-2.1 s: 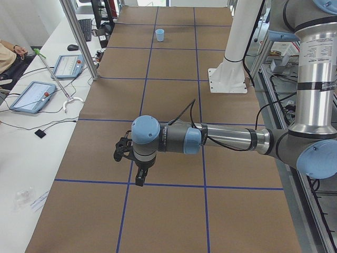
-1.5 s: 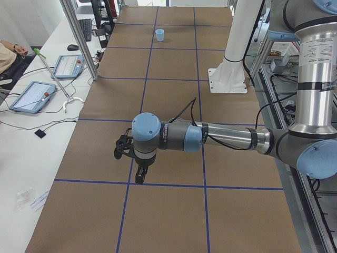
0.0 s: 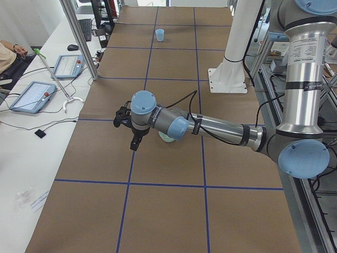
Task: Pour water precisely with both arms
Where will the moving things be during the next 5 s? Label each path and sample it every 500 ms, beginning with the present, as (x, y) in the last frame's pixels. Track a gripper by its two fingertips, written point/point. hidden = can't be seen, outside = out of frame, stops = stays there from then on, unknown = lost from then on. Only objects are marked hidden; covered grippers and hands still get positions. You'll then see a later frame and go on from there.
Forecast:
light green bowl: (169, 134) (169, 134) (169, 134) (169, 134) (169, 134) (169, 133) (166, 123) (160, 103) (155, 87) (157, 82) (158, 77)
robot's left gripper: (135, 149)/(142, 133) (144, 143)/(149, 128) (158, 140)/(161, 128) (164, 140)/(167, 129) (165, 144)/(168, 135) (167, 142)/(168, 139) (169, 132)/(169, 131) (159, 110)/(159, 109) (154, 90)/(154, 89) (157, 81)/(157, 81) (158, 81)/(158, 80)

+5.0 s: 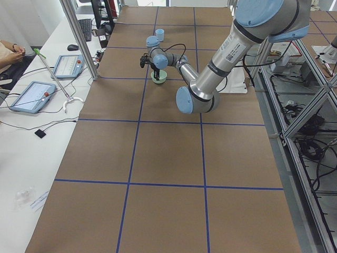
robot's left gripper: (158, 81)/(158, 80) (152, 82)/(154, 73) (148, 93)/(152, 83) (129, 117)/(137, 106) (114, 150)/(126, 136) (111, 161)/(124, 146) (112, 162)/(125, 147) (112, 161)/(125, 146) (114, 159)/(127, 144) stops
robot's right gripper: (159, 1)/outside (159, 1)/outside (157, 3)/outside (157, 7)/(159, 3) (158, 11)/(161, 6) (158, 17)/(162, 12) (158, 25)/(163, 20) (158, 33)/(164, 28) (159, 39)/(166, 33) stops

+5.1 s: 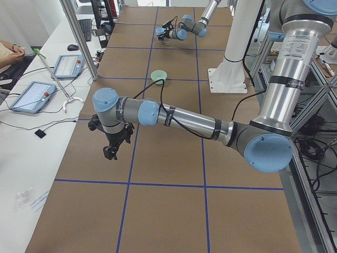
light blue cup: (160, 33) (158, 33) (156, 32) (154, 31) (152, 33) (151, 36) (155, 42) (158, 47) (160, 51) (162, 54) (162, 57)
robot's right gripper: (158, 38)/(164, 32) (156, 37)/(162, 32) (155, 35)/(160, 30) (152, 35)/(156, 30) (148, 39)/(151, 34) (149, 43)/(149, 38) (154, 50)/(152, 45) (159, 54)/(154, 50) (164, 58)/(157, 55) (164, 62)/(158, 59) (166, 65)/(159, 62)

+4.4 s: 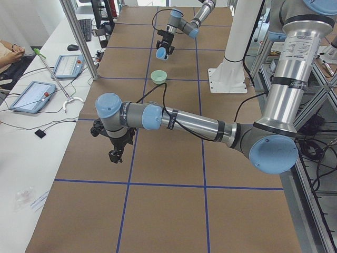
light blue cup: (162, 54) (162, 57) (163, 59) (162, 61) (162, 62) (162, 63) (162, 63) (161, 63) (159, 62) (157, 62) (150, 55)
robot's right gripper: (164, 61)/(158, 58) (166, 65)/(159, 61) (167, 67)/(160, 63) (167, 67)/(160, 64) (166, 68)/(159, 65) (166, 69)/(159, 65) (166, 68)/(159, 65) (166, 68)/(159, 64) (165, 68)/(158, 64) (162, 68)/(155, 64) (155, 66)/(150, 61)

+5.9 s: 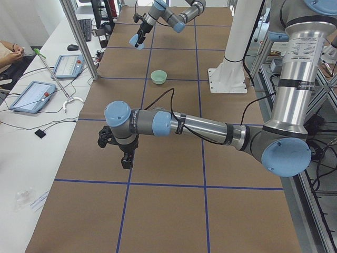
light blue cup: (136, 42) (139, 35) (141, 27) (144, 20) (148, 24) (152, 28) (153, 31) (154, 33) stops
robot's right gripper: (136, 49)/(135, 45) (131, 38)/(133, 34) (135, 28)/(138, 25) (142, 24)/(146, 20) (147, 29)/(151, 25) (149, 33)/(153, 28) (151, 36)/(155, 31) (151, 37)/(156, 32) (152, 36)/(157, 31) (155, 30)/(159, 25) (154, 30)/(158, 25)

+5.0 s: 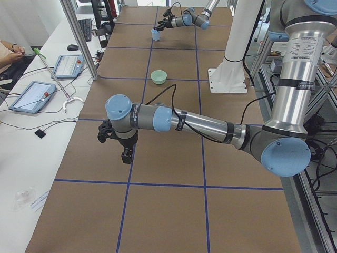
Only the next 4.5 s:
robot's left gripper: (130, 161)/(135, 143) (129, 159)/(134, 142) (128, 158)/(133, 140) (127, 158)/(132, 140) (123, 147)/(129, 131) (130, 123)/(133, 109) (144, 103)/(146, 92) (160, 89)/(161, 80) (161, 85)/(161, 76) (160, 86)/(160, 79)
robot's right gripper: (154, 30)/(158, 25) (149, 30)/(153, 24) (147, 21)/(149, 15) (150, 8)/(149, 2) outside (161, 0)/outside stops

